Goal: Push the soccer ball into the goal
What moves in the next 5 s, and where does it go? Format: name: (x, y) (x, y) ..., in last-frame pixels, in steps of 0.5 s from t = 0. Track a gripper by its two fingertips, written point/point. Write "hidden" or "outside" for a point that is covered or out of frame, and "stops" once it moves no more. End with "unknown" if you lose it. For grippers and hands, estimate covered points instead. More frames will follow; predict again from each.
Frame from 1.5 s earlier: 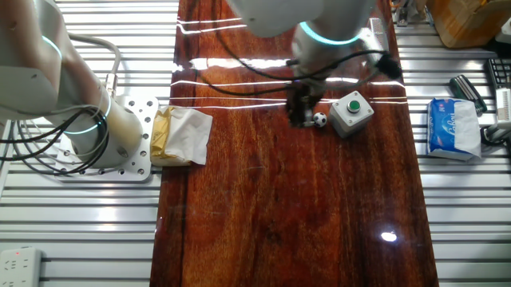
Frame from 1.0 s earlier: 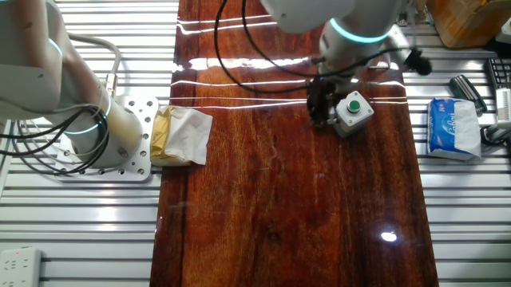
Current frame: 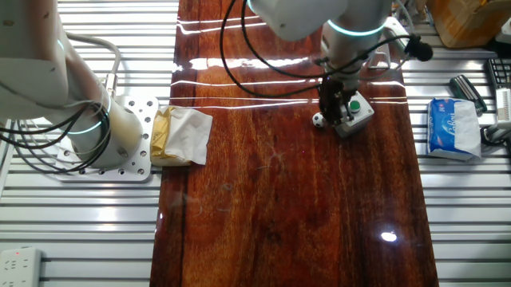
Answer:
small black and white soccer ball: (319, 120) (319, 120) (319, 120) (311, 120) (299, 122) (289, 123) stops
gripper: (328, 127)/(328, 127) (330, 126)/(330, 126) (332, 123)/(332, 123) (320, 127)/(320, 127) (317, 127)/(317, 127) (315, 129)/(315, 129) (311, 134)/(311, 134) (306, 134)/(306, 134) stops

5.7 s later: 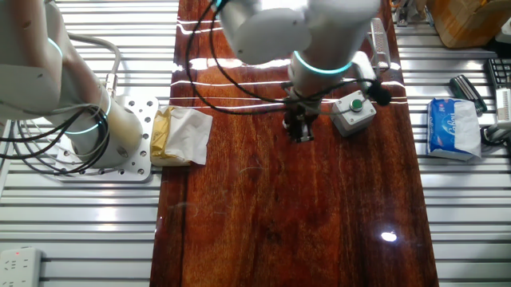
small black and white soccer ball: (290, 123) (290, 122) (289, 120) (289, 110) (290, 102) hidden hidden hidden hidden hidden hidden
gripper: (291, 140)/(291, 140) (291, 139)/(291, 139) (295, 136)/(295, 136) (292, 124)/(292, 124) (292, 107)/(292, 107) (291, 91)/(291, 91) (292, 82)/(292, 82) (290, 79)/(290, 79) stops

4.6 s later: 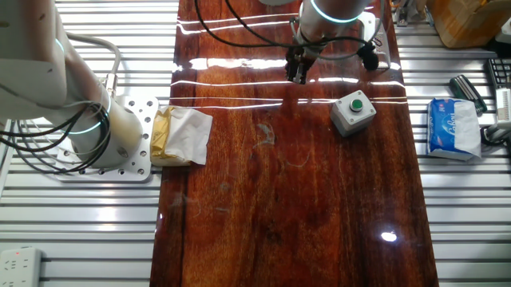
small black and white soccer ball: hidden hidden (312, 41) (312, 40) (312, 41) (312, 41) (312, 41) (312, 41) (318, 39) (328, 37) (338, 36)
gripper: (289, 80)/(289, 80) (289, 76)/(289, 76) (285, 65)/(285, 65) (284, 62)/(284, 62) (281, 51)/(281, 51) (283, 50)/(283, 50) (290, 51)/(290, 51) (297, 47)/(297, 47) (308, 46)/(308, 46) (314, 49)/(314, 49) (315, 48)/(315, 48)

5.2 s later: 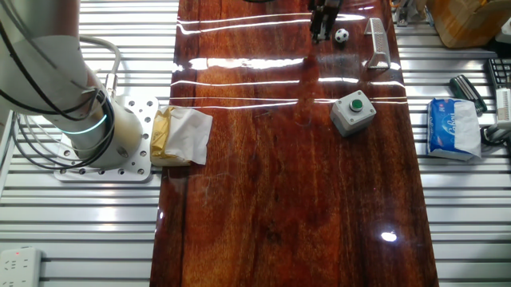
small black and white soccer ball: (342, 36) (341, 35) (341, 34) (341, 33) (341, 33) (341, 33) (342, 33) (345, 33) (348, 33) (355, 32) (358, 32)
gripper: (314, 48)/(314, 48) (314, 48)/(314, 48) (314, 48)/(314, 48) (313, 49)/(313, 49) (314, 48)/(314, 48) (317, 41)/(317, 41) (322, 38)/(322, 38) (325, 38)/(325, 38) (336, 40)/(336, 40) (354, 44)/(354, 44) (356, 39)/(356, 39)

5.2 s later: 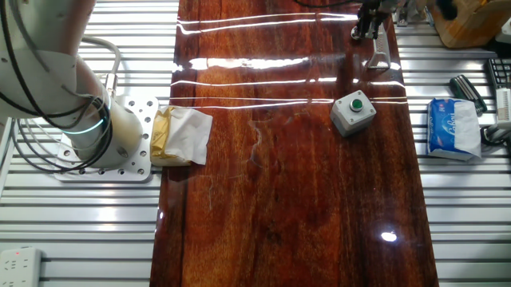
gripper: (356, 39)/(356, 39) (353, 34)/(353, 34) (349, 30)/(349, 30) (348, 28)/(348, 28) (346, 25)/(346, 25) (345, 24)/(345, 24) (345, 24)/(345, 24) (345, 24)/(345, 24) (345, 24)/(345, 24) (345, 25)/(345, 25) (345, 21)/(345, 21)

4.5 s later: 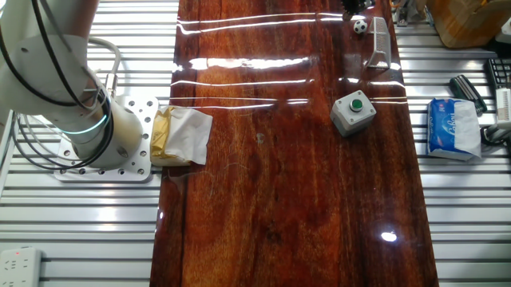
small black and white soccer ball: (360, 26) (360, 26) (360, 26) (360, 26) (360, 26) (360, 26) (361, 30) (362, 35) stops
gripper: (345, 25)/(345, 25) (345, 21)/(345, 21) (345, 16)/(345, 16) (347, 18)/(347, 18) (350, 18)/(350, 18) (351, 20)/(351, 20) (352, 26)/(352, 26) (351, 31)/(351, 31) (351, 32)/(351, 32) stops

